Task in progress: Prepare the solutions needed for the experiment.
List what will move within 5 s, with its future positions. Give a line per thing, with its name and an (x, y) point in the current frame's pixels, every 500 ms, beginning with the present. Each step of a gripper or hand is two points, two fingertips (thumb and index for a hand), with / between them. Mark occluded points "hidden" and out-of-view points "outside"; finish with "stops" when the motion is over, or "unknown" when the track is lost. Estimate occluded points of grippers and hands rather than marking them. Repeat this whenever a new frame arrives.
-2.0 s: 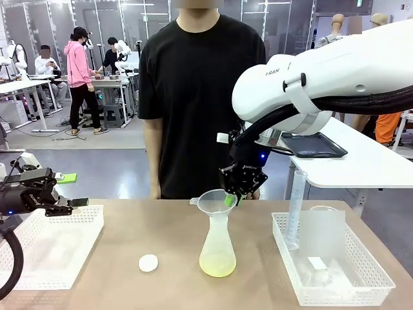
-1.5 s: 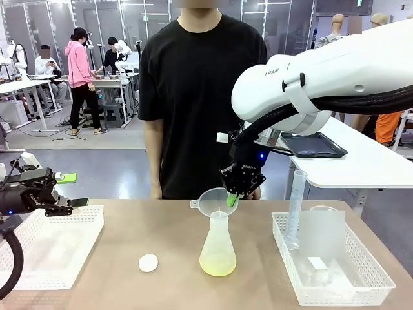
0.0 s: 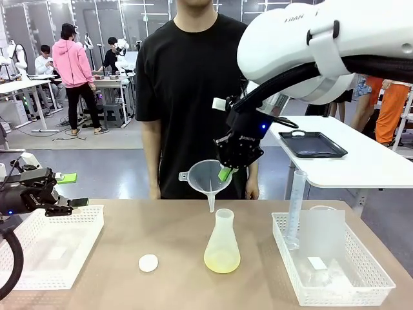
clear plastic funnel: (208, 181) (216, 176) (251, 173) (308, 185) (329, 207) (332, 227) (329, 243) (325, 258) (322, 269) (322, 266) (322, 264)
conical flask with yellow liquid: (222, 243) (222, 243) (222, 243) (222, 243) (222, 243) (222, 243) (218, 237) (214, 228) (211, 219) (213, 207) (214, 196)
white screw cap: (148, 263) (148, 263) (148, 263) (148, 263) (148, 263) (148, 263) (148, 263) (148, 263) (148, 263) (148, 263) (159, 240)
hand on the left: (159, 201)/(156, 208) (159, 201)/(156, 208) (159, 201)/(156, 208) (159, 201)/(156, 208) (160, 201)/(156, 208) (160, 200)/(156, 207) (159, 198)/(156, 205) (159, 197)/(156, 204) (159, 202)/(156, 209) (159, 231)/(154, 246) (166, 233)/(162, 251)
hand on the right: (248, 198)/(252, 202) (247, 198)/(251, 202) (247, 198)/(251, 203) (248, 198)/(252, 203) (247, 197)/(251, 202) (238, 188)/(240, 195) (229, 186)/(228, 198) (220, 186)/(217, 202) (213, 185)/(209, 204) (215, 175)/(213, 192) (215, 165)/(215, 181)
robot's right gripper: (224, 178)/(223, 178) (231, 173)/(230, 173) (268, 169)/(267, 169) (330, 184)/(328, 184) (351, 209)/(349, 208) (351, 227)/(350, 226) (357, 243)/(347, 240) (362, 247)/(341, 240) (365, 247)/(339, 239) (365, 247)/(339, 239) (341, 234)/(318, 224)

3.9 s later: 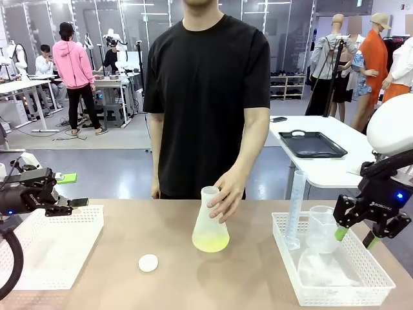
conical flask with yellow liquid: (210, 222) (213, 210) (215, 198) (212, 189) (205, 178) (209, 178) (211, 179) (204, 193) (189, 230) (182, 245) (182, 245)
white screw cap: (148, 263) (148, 263) (148, 263) (201, 150) (205, 151) (207, 152) (208, 154) (203, 167) (189, 201) (181, 218) (181, 218)
hand on the left: (159, 196)/(156, 202) (159, 225)/(154, 238) (159, 255)/(152, 274) (197, 145)/(203, 156) (201, 152)/(208, 148) (200, 149)/(210, 144) (200, 149)/(211, 144) (199, 167)/(209, 168) (183, 199)/(196, 200) (173, 206)/(186, 212) (157, 196)/(162, 200)
hand on the right: (213, 187)/(208, 206) (214, 177)/(212, 195) (216, 167)/(216, 183) (212, 158)/(212, 171) (208, 150)/(203, 161) (211, 150)/(206, 163) (213, 151)/(208, 165) (216, 160)/(213, 173) (239, 180)/(240, 184) (249, 190)/(250, 192) (239, 189)/(240, 194)
robot's right gripper: (365, 247)/(339, 239) (365, 247)/(339, 239) (349, 240)/(325, 230) (319, 212)/(303, 197) (306, 202)/(303, 182) (296, 209)/(295, 187) stops

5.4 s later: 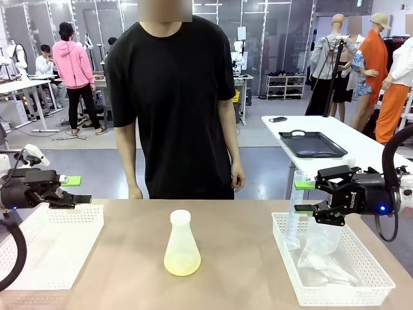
clear plastic funnel: (322, 264) (322, 264) (322, 264) (322, 264) (320, 246) (314, 201) (307, 155) (312, 139) (315, 141) stops
white perforated basket: (330, 260) (330, 260) (330, 260) (330, 260) (326, 242) (317, 197) (306, 152) (309, 138) (311, 139) stops
clear graduated cylinder: (295, 211) (295, 211) (295, 211) (295, 211) (294, 196) (292, 160) (286, 128) (292, 117) (296, 120) stops
clear plastic beaker: (325, 230) (325, 230) (325, 230) (325, 230) (322, 215) (316, 177) (306, 140) (308, 127) (311, 131) stops
hand on the left: (141, 201)/(137, 209) (156, 201)/(153, 210) (226, 186)/(225, 195) (298, 242)/(301, 256) (330, 258)/(334, 276) (313, 201)/(312, 219) (309, 157)/(305, 169) (314, 141)/(311, 151) (318, 141)/(314, 151) stops
hand on the right: (234, 186)/(236, 191) (236, 177)/(236, 181) (254, 172)/(251, 177) (276, 185)/(271, 191) (290, 191)/(286, 200) (297, 161)/(294, 171) (293, 131)/(290, 139) (293, 119)/(293, 127) (295, 123)/(295, 130) stops
robot's left gripper: (82, 183)/(91, 198) (101, 188)/(108, 194) (96, 189)/(104, 195) (97, 205)/(104, 197) (79, 216)/(88, 200) (84, 213)/(90, 200) (87, 226)/(104, 209) (95, 226)/(114, 207) (102, 223)/(120, 202) (116, 220)/(131, 199) (133, 217)/(148, 197)

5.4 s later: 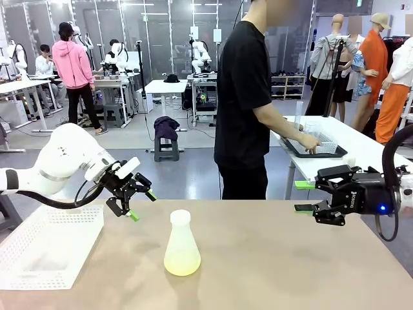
conical flask with yellow liquid: (182, 245) (182, 245) (182, 245) (182, 245) (182, 245) (182, 245) (182, 245) (182, 245) (182, 245) (179, 244) (172, 238)
white screw cap: (181, 218) (181, 218) (181, 218) (181, 218) (181, 218) (181, 218) (181, 218) (181, 218) (179, 218) (174, 217) (172, 212)
white perforated basket: (49, 247) (49, 247) (49, 247) (49, 247) (50, 247) (53, 248) (57, 249) (63, 249) stops
robot's left gripper: (137, 220)/(154, 202) (147, 223)/(165, 203) (150, 237)/(170, 216) (151, 237)/(171, 216) (157, 239)/(174, 218) (166, 238)/(182, 217) (171, 242)/(188, 222) (175, 249)/(194, 229) (183, 244)/(193, 231) (188, 237)/(191, 233) (188, 232)/(190, 229)

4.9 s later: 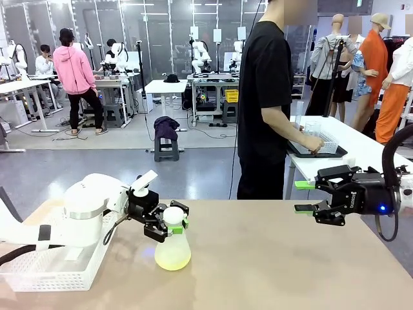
conical flask with yellow liquid: (173, 241) (168, 225) (129, 206) (87, 191) (52, 201) (50, 220) (56, 228) (62, 233) (66, 235) stops
white screw cap: (173, 215) (168, 200) (129, 182) (86, 167) (47, 176) (43, 196) (50, 204) (56, 209) (60, 211) stops
robot's left gripper: (187, 235)/(191, 230) (184, 217)/(184, 217) (148, 199)/(152, 194) (103, 182)/(107, 176) (65, 188)/(67, 183) (66, 206)/(68, 200) (71, 216)/(73, 210) (77, 219)/(79, 213) (78, 224)/(82, 213) (70, 229)/(78, 208) (54, 231)/(62, 210)

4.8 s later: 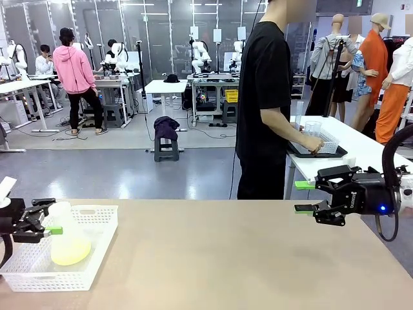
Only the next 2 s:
robot's left gripper: (62, 231)/(70, 209) (41, 231)/(49, 208) (42, 232)/(50, 209) (40, 232)/(48, 209) outside/(4, 215)

